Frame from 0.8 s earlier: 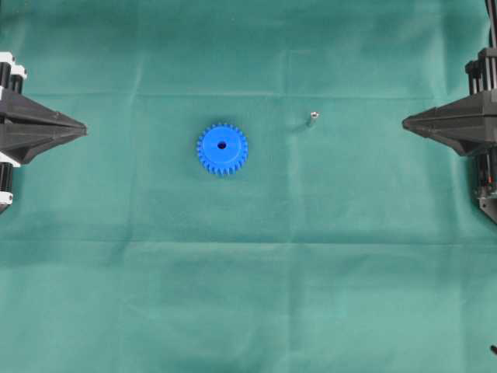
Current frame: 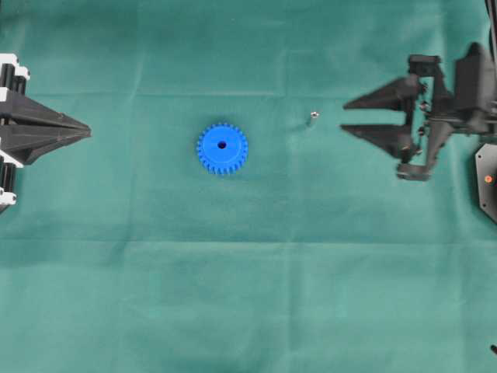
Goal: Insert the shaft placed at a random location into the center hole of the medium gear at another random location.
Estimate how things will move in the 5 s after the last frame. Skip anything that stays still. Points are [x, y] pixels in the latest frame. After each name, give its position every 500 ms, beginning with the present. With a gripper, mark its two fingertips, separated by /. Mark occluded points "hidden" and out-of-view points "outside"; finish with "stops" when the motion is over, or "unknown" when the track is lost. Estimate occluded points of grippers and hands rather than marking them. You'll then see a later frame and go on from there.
small metal shaft: [313, 119] [313, 119] [313, 119] [313, 118] [312, 108] [298, 106] [274, 115] [253, 124] [233, 132] [221, 140] [222, 142]
right gripper: [342, 106]/[340, 127] [325, 102]/[318, 131] [313, 103]/[305, 128] [311, 108]/[306, 120] [310, 100]/[307, 108] [296, 97]/[293, 106] [271, 105]/[269, 114] [250, 114]/[247, 123] [229, 123]/[227, 133] [216, 131]/[214, 141] [216, 134]/[214, 143]

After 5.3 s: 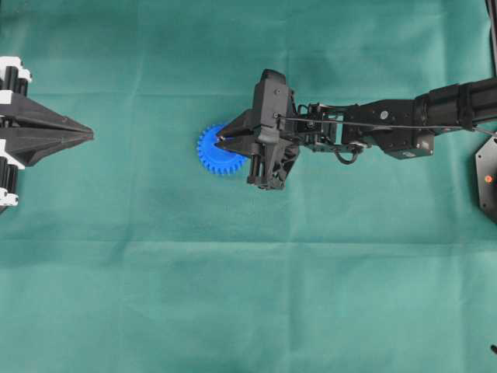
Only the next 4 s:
right gripper: [217, 135]/[214, 144] [217, 136]/[214, 144] [217, 137]/[214, 145] [218, 122]/[211, 161] [216, 108]/[208, 149] [233, 103]/[226, 145] [253, 102]/[247, 145] [270, 102]/[264, 145] [288, 103]/[282, 146]

